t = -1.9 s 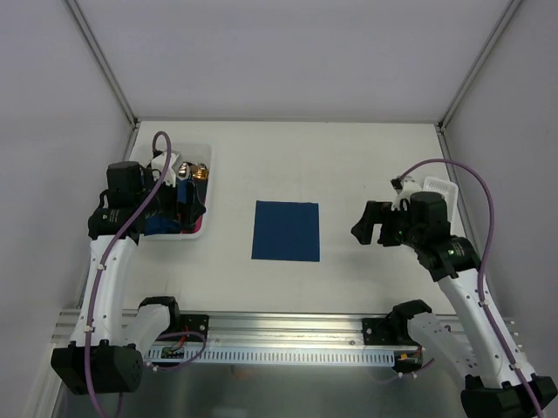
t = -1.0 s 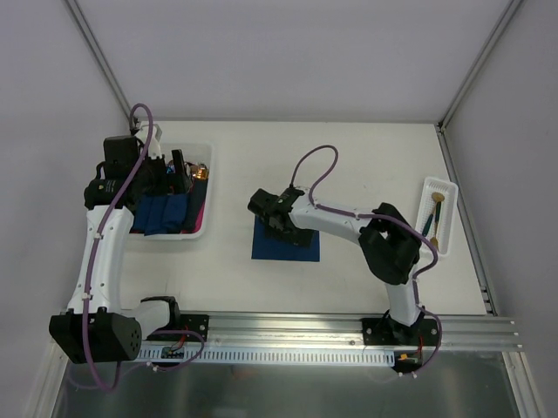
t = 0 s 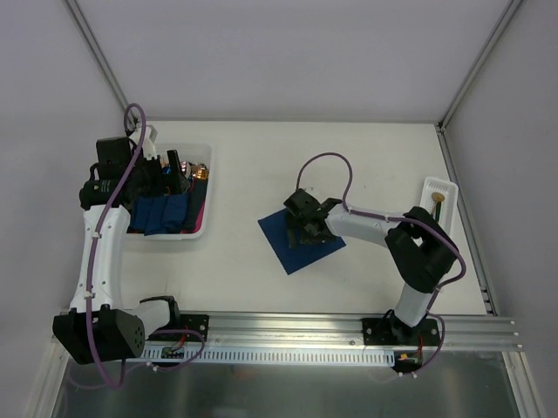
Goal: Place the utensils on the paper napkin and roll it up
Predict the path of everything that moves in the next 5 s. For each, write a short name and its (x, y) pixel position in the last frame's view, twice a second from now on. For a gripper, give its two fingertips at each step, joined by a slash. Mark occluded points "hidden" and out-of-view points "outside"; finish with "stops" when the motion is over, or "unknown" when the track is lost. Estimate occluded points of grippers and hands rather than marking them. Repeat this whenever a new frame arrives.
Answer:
gold spoon with green handle: (431, 214) (431, 214) (431, 214) (431, 214) (431, 214) (431, 214) (431, 214) (431, 212) (432, 206) (429, 160) (335, 152)
robot's left gripper: (158, 185)/(189, 183) (162, 184)/(192, 184) (164, 183)/(193, 184) (172, 182)/(200, 185) (175, 182)/(201, 185) (175, 183)/(202, 187) (176, 186)/(202, 189) (177, 186)/(203, 189) (177, 185)/(203, 187) (171, 158)/(196, 162) (207, 164)/(214, 180)
robot's right gripper: (297, 244)/(322, 240) (302, 239)/(325, 229) (306, 227)/(331, 215) (412, 179)/(432, 186) (424, 221)/(434, 226) (429, 224)/(436, 227) (429, 222)/(435, 226) (427, 218)/(433, 222) (427, 221)/(428, 221) (429, 175)/(431, 176) (323, 171)/(323, 171)

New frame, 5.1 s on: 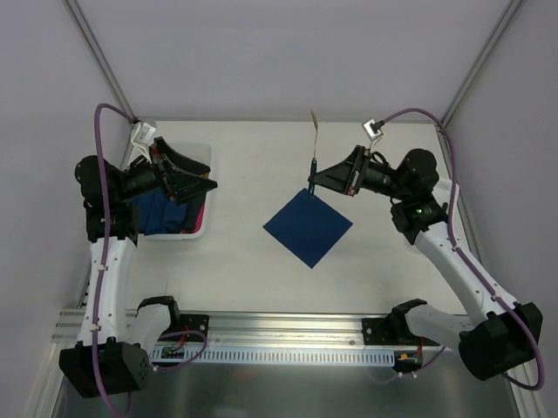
gold spoon with green handle: (314, 154) (286, 197) (269, 242) (257, 257) (255, 258) (257, 259) (256, 257) (262, 254) (266, 239) (291, 224) (293, 229)
robot's left gripper: (210, 166)/(216, 179) (219, 164)/(219, 185) (222, 185)/(223, 212) (226, 195)/(226, 215) (227, 203)/(228, 223) (235, 214)/(234, 234) (236, 221)/(235, 232) (235, 228)/(235, 229) (240, 222)/(240, 222) (266, 205)/(266, 205) (274, 210)/(274, 210)
robot's right gripper: (309, 177)/(310, 177) (288, 218)/(287, 218) (277, 268)/(276, 269) (267, 275)/(266, 276) (264, 273)/(264, 274) (268, 274)/(268, 274) (267, 271)/(266, 272) (272, 259)/(271, 263) (312, 189)/(308, 193) (339, 184)/(355, 173) (329, 240)/(340, 228)

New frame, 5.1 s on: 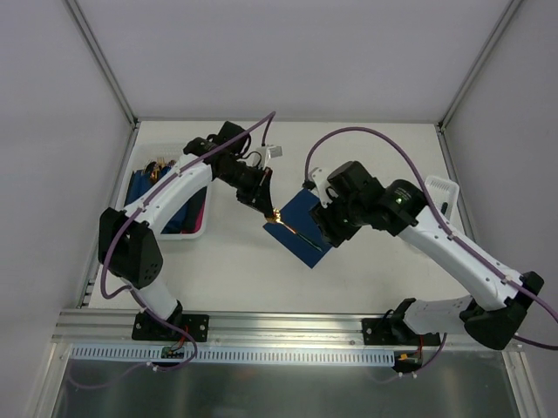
gold spoon with green handle: (293, 230) (297, 240) (298, 242) (299, 245) (305, 225) (301, 216) stops
robot's left gripper: (274, 214)/(274, 214) (277, 222)/(278, 222) (278, 223)/(278, 223) (268, 211)/(281, 214) (215, 156)/(240, 161) (210, 161)/(235, 165) stops
robot's right gripper: (325, 239)/(335, 229) (301, 247)/(309, 238) (301, 245)/(303, 243) (304, 251)/(305, 249) (310, 227)/(312, 227) (303, 219)/(304, 219) (304, 220)/(305, 220) (303, 220)/(305, 221) (302, 219)/(306, 220) stops

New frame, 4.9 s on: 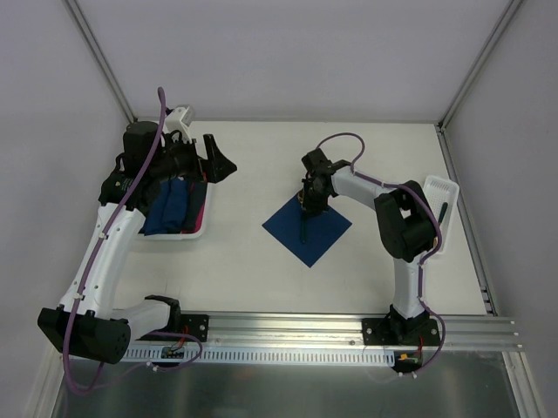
gold fork with green handle: (438, 226) (438, 226) (438, 226) (438, 226) (438, 226) (438, 226) (438, 226) (438, 226) (435, 221) (431, 213) (401, 196)
robot's left gripper: (211, 163)/(236, 166) (211, 163)/(236, 166) (211, 166)/(237, 169) (212, 166)/(237, 169) (214, 166)/(239, 170) (215, 167)/(239, 170) (215, 167)/(239, 171) (215, 168)/(240, 171) (216, 168)/(240, 171) (215, 167)/(240, 172) (223, 156)/(241, 182)
robot's right gripper: (305, 217)/(305, 217) (304, 213)/(304, 213) (303, 216)/(307, 216) (321, 188)/(328, 190) (425, 206)/(429, 208) (440, 217)/(443, 218) (438, 216)/(442, 219) (437, 218)/(443, 222) (436, 217)/(440, 220) (433, 213)/(434, 213) (418, 182)/(419, 184)

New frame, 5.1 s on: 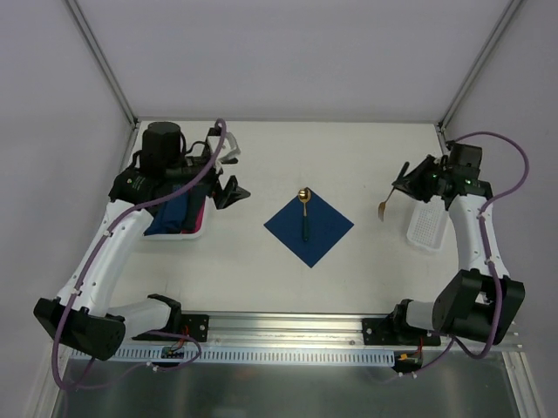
gold fork with green handle: (392, 192) (336, 219) (301, 219) (288, 222) (282, 225) (275, 214) (261, 189) (259, 183) (263, 191) (260, 189) (259, 188)
robot's left gripper: (239, 161)/(251, 193) (268, 208)/(261, 237) (286, 225)/(282, 240) (286, 223)/(285, 232) (287, 228)/(285, 236) (288, 232)/(286, 235) (282, 207)/(282, 208) (276, 179)/(276, 180) (272, 185)/(272, 185) (269, 182)/(269, 182) (269, 179)/(268, 179)
robot's right gripper: (395, 185)/(396, 186) (336, 212)/(337, 213) (298, 208)/(298, 210) (285, 211)/(285, 212) (279, 215)/(279, 216) (274, 220)/(275, 221) (314, 180)/(315, 194) (331, 183)/(334, 183) (284, 209)/(287, 209) (265, 208)/(268, 207) (262, 201)/(264, 201)

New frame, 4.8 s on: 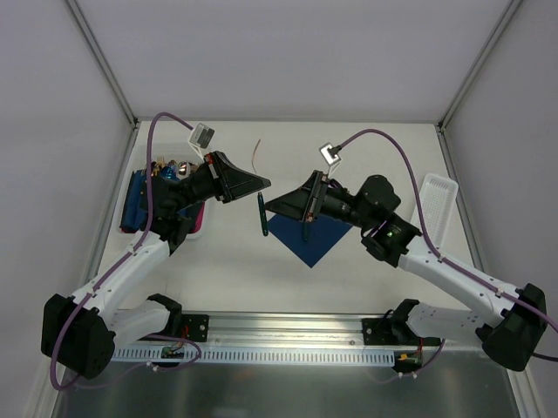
gold fork with green handle: (259, 188) (259, 188) (259, 188) (262, 191) (289, 198) (310, 212) stops
robot's left gripper: (269, 179)/(268, 179) (269, 179)/(268, 179) (269, 179)/(268, 179) (267, 178)/(263, 173) (235, 168)/(250, 169) (207, 178)/(233, 186) (205, 183)/(232, 192) (207, 185)/(233, 192) (206, 185)/(233, 192) (206, 185)/(233, 192) (225, 189)/(244, 207)
robot's right gripper: (265, 204)/(267, 203) (261, 200)/(262, 200) (258, 203)/(259, 203) (259, 206)/(259, 206) (305, 190)/(305, 190) (313, 223)/(314, 223) (315, 224)/(315, 224) (313, 220)/(313, 220) (312, 222)/(313, 222) (308, 223)/(312, 223) (310, 213)/(318, 215)

